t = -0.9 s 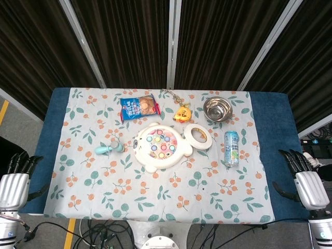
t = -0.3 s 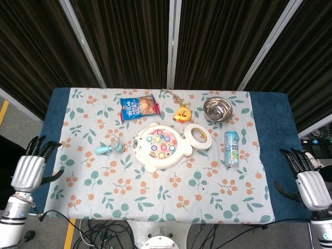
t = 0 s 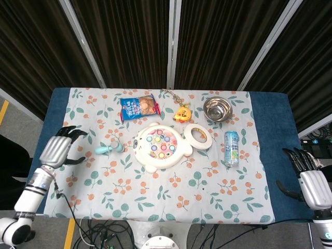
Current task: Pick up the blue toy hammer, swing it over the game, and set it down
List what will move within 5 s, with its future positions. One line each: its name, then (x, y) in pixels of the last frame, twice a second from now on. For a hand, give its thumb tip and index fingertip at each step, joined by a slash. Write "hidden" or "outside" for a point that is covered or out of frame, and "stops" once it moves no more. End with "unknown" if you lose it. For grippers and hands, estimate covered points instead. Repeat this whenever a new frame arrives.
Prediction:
light blue toy hammer: (110, 148) (110, 148) (110, 148) (110, 148) (110, 148) (110, 148) (112, 146) (116, 141) (136, 142) (144, 143) (145, 140)
left robot hand: (85, 158)/(88, 134) (102, 153)/(104, 134) (109, 156)/(111, 138) (111, 155)/(112, 139) (112, 153)/(113, 140) (113, 151)/(113, 140) (113, 149)/(112, 139) (117, 144)/(115, 136) (137, 145)/(138, 137) (146, 145)/(147, 138) (146, 143)/(148, 136)
right robot hand: (276, 181)/(283, 149) (276, 178)/(282, 146) (278, 178)/(283, 147) (278, 179)/(283, 147) (278, 179)/(283, 147) (278, 179)/(284, 147) (279, 179)/(285, 148) (281, 181)/(288, 148) (284, 182)/(291, 150) stops

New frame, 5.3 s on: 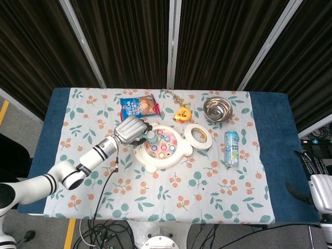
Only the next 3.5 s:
light blue toy hammer: (145, 136) (142, 135) (142, 135) (123, 136) (117, 140) (116, 143) stops
left robot hand: (146, 139)/(147, 131) (143, 137)/(145, 130) (143, 137)/(144, 130) (125, 140)/(126, 132) (120, 143)/(121, 135) (118, 147)/(122, 137) (114, 149)/(119, 129) (94, 142)/(92, 112)

